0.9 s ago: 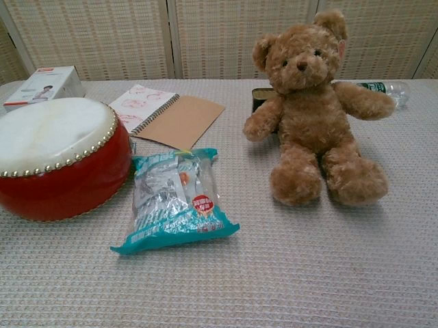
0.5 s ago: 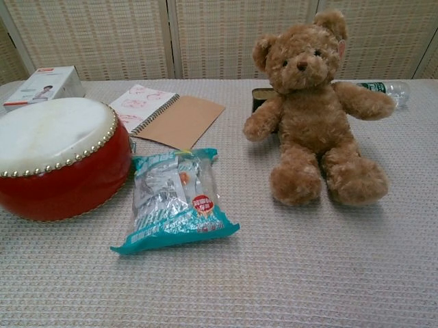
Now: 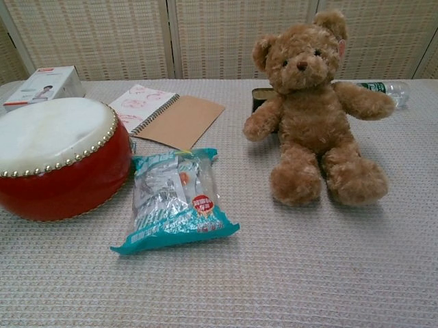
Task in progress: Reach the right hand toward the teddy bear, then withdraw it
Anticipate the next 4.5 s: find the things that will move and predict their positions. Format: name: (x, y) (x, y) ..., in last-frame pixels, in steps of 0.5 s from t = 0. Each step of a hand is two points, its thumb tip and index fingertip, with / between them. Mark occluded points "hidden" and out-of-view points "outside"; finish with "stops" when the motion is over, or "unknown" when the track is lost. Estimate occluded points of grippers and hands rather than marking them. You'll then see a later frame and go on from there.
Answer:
right robot hand: outside (405, 124)/(387, 82) (384, 121)/(368, 85) (381, 114)/(372, 89) (384, 111)/(384, 94) (382, 105)/(388, 93) (387, 110)/(391, 98) (391, 100)/(394, 89) (400, 114)/(402, 100) (420, 123)/(416, 96)

